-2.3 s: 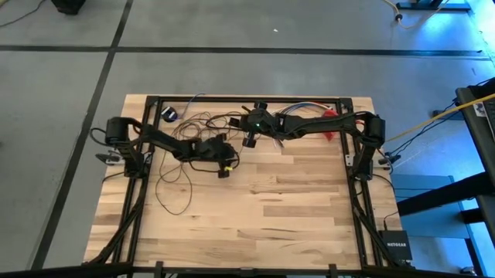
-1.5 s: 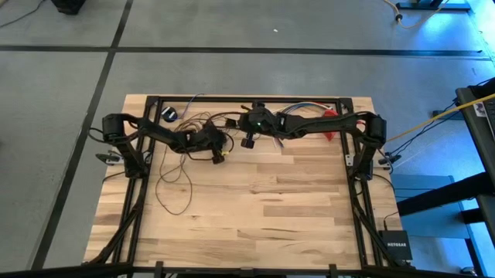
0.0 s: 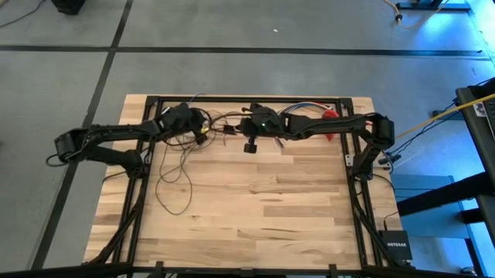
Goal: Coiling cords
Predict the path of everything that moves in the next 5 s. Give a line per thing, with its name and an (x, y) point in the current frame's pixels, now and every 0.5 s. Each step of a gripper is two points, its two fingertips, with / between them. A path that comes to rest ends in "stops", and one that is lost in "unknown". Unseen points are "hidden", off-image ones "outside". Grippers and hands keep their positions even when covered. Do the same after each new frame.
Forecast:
black power adapter: (229, 130) (235, 125) (230, 122) (227, 121) (223, 121) (228, 124) (235, 122) (243, 117) (249, 116) (248, 124) (244, 132)
robot's left gripper: (206, 119)/(206, 119) (215, 121)/(215, 122) (225, 136)/(225, 136) (226, 131)/(226, 131) (232, 135)/(232, 135) (229, 133)/(229, 133) (228, 134)/(228, 134) (228, 134)/(228, 134) (227, 134)/(227, 134) (223, 126)/(223, 126) (219, 121)/(221, 128)
robot's right gripper: (236, 128)/(236, 128) (243, 123)/(243, 123) (238, 120)/(238, 120) (234, 119)/(234, 119) (228, 120)/(228, 120) (236, 122)/(236, 122) (242, 121)/(242, 121) (252, 116)/(252, 116) (258, 111)/(258, 111) (256, 121)/(256, 121) (251, 129)/(251, 129)

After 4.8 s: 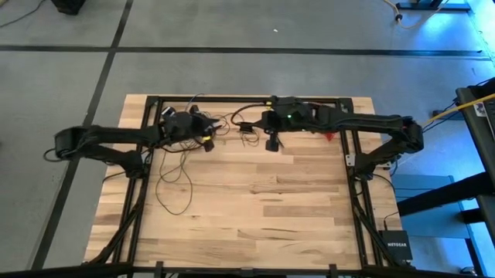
black power adapter: (246, 127) (241, 138) (235, 149) stops
robot's left gripper: (220, 122)/(222, 126) (221, 125)/(222, 131) (228, 143)/(227, 148) stops
robot's right gripper: (253, 125)/(253, 125) (245, 138)/(245, 138) (240, 147)/(240, 147) (238, 149)/(238, 148) (238, 150)/(239, 148) (250, 146)/(250, 142) (244, 146)/(245, 138) stops

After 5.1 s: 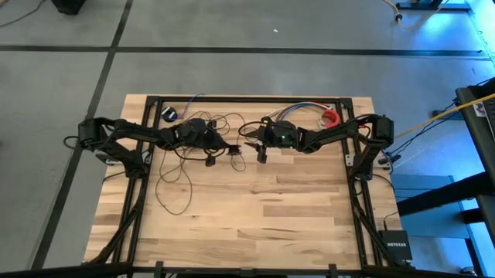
black power adapter: (234, 149) (238, 148) (239, 148) (239, 148) (239, 147) (239, 140) (239, 126) (240, 113) (240, 108) stops
robot's left gripper: (230, 146)/(230, 147) (233, 145)/(233, 145) (235, 144)/(235, 144) (237, 144)/(237, 144) (237, 144)/(237, 144) (229, 132)/(230, 140) (226, 136)/(226, 144) (237, 133)/(238, 140) (250, 131)/(252, 138) (248, 127)/(250, 133) (246, 128)/(247, 130)
robot's right gripper: (245, 143)/(246, 135) (241, 139)/(243, 130) (241, 147)/(241, 138) (242, 146)/(242, 141) (242, 143)/(242, 142) (243, 135)/(243, 135) (246, 109)/(246, 109) stops

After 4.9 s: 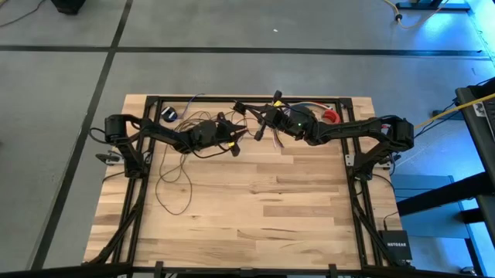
black power adapter: (240, 108) (240, 109) (240, 110) (241, 110) (236, 109) (232, 107) (231, 108) (233, 105) (240, 98) (246, 107) (240, 111)
robot's left gripper: (247, 127)/(248, 130) (239, 123)/(239, 123) (223, 104)/(223, 105) (214, 101)/(214, 101) (229, 110)/(229, 110) (241, 123)/(241, 123) (243, 125)/(243, 125) (241, 124)/(241, 124) (241, 124)/(241, 124) (231, 108)/(232, 108) (217, 95)/(217, 95)
robot's right gripper: (246, 106)/(246, 105) (246, 106)/(246, 106) (246, 108)/(246, 108) (247, 107)/(247, 107) (241, 106)/(242, 106) (237, 105)/(237, 105) (236, 105)/(236, 104) (240, 101)/(240, 101) (247, 94)/(247, 94) (251, 104)/(251, 104) (247, 111)/(247, 111)

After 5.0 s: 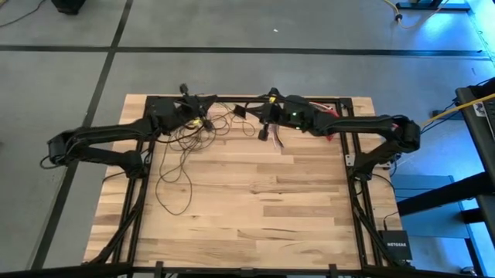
black power adapter: (240, 111) (235, 108) (231, 105) (228, 103) (228, 100) (227, 98) (225, 96) (222, 96) (223, 93) (226, 88) (228, 81)
robot's left gripper: (217, 95)/(217, 95) (221, 103)/(221, 103) (224, 112)/(224, 113) (218, 102)/(218, 103) (218, 98)/(218, 98) (228, 103)/(228, 104) (234, 109)/(234, 109) stops
robot's right gripper: (247, 111)/(247, 111) (235, 107)/(235, 107) (235, 103)/(235, 103) (237, 99)/(237, 99) (236, 99)/(236, 99) (234, 98)/(234, 98) (232, 96)/(232, 95) (230, 93)/(230, 93) (233, 90)/(233, 90) (236, 85)/(236, 85) (233, 80)/(233, 80)

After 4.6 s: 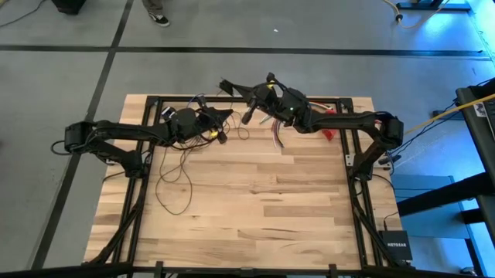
black power adapter: (227, 86) (228, 80) (230, 81) (231, 92) (233, 104) (232, 107) (227, 100) stops
robot's left gripper: (232, 112)/(233, 112) (232, 112)/(233, 112) (231, 112)/(231, 112) (221, 97)/(221, 97) (209, 88)/(209, 88) (213, 97)/(213, 97) (226, 110)/(226, 110) (235, 114)/(235, 114) (234, 110)/(234, 110) stops
robot's right gripper: (236, 84)/(236, 84) (233, 80)/(233, 79) (237, 80)/(237, 80) (236, 100)/(236, 100) (243, 108)/(243, 108) (241, 102)/(241, 102) (236, 98)/(236, 98) (232, 98)/(232, 97) (232, 95)/(232, 95) (228, 97)/(228, 97) (234, 96)/(234, 95)

